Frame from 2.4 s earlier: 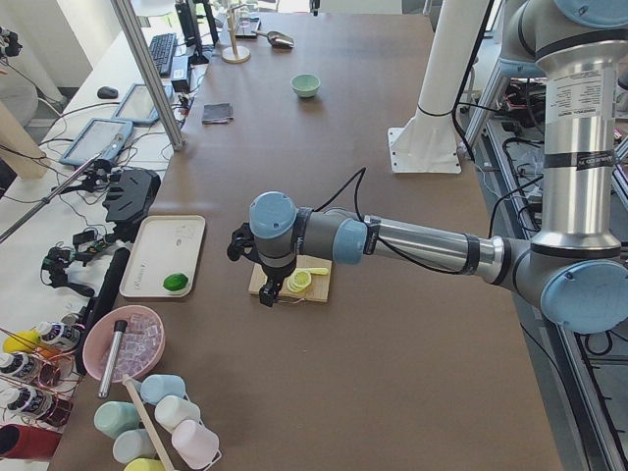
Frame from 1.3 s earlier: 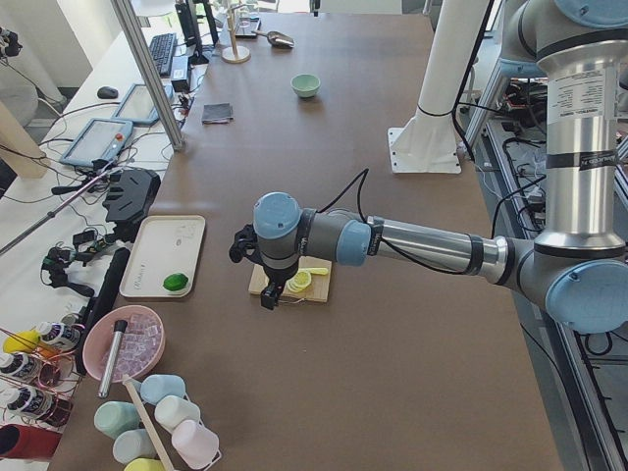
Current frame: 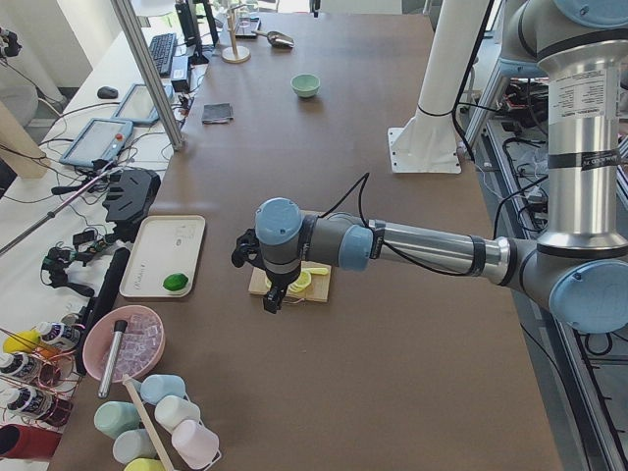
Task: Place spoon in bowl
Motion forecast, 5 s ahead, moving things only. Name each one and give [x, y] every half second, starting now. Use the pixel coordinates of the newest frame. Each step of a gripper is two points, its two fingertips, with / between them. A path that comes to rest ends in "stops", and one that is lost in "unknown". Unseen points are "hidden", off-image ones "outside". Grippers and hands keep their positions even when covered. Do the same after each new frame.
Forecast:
white spoon: hidden hidden [300, 236] [300, 236] [300, 236] [300, 236] [300, 236] [300, 236] [301, 230] [302, 216] [306, 188]
light green bowl: [305, 85] [305, 85] [305, 85] [305, 85] [305, 85] [304, 88] [304, 95] [305, 112] [307, 125] [312, 132] [315, 136]
left gripper: [266, 310]/[274, 313] [264, 287]/[272, 289] [263, 263]/[271, 265] [262, 245]/[269, 247] [261, 230]/[268, 232] [262, 232]/[268, 234] [265, 234]/[272, 236] [273, 237]/[280, 239] [278, 231]/[285, 233] [280, 215]/[287, 217] [284, 187]/[292, 189]
right gripper: [315, 17]/[318, 17] [307, 30]/[310, 30] [300, 43]/[303, 44] [298, 60]/[301, 62] [301, 79]/[303, 82] [301, 80]/[303, 82] [301, 85]/[303, 88] [304, 102]/[306, 105] [307, 115]/[309, 118] [311, 121]/[313, 124] [313, 125]/[315, 127]

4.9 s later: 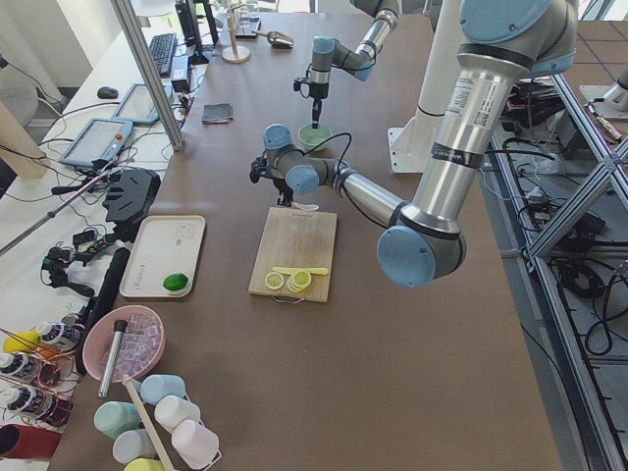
white spoon: [302, 206] [310, 161] [312, 136] hidden hidden hidden hidden [307, 136] stops
left gripper: [281, 204]/[289, 206] [290, 160]/[297, 161] [295, 132]/[301, 134] [285, 146]/[291, 149] [273, 169]/[278, 173] [266, 211]/[272, 215] [263, 262]/[270, 266] [260, 301]/[269, 304] [257, 305]/[267, 308] [254, 312]/[264, 315] [252, 317]/[262, 320]
right gripper: [314, 126]/[316, 129] [310, 108]/[312, 111] [303, 74]/[306, 76] [303, 60]/[306, 62] [304, 50]/[307, 51] [306, 39]/[309, 39] [308, 26]/[311, 26] [310, 16]/[313, 16] [309, 12]/[312, 12] stops

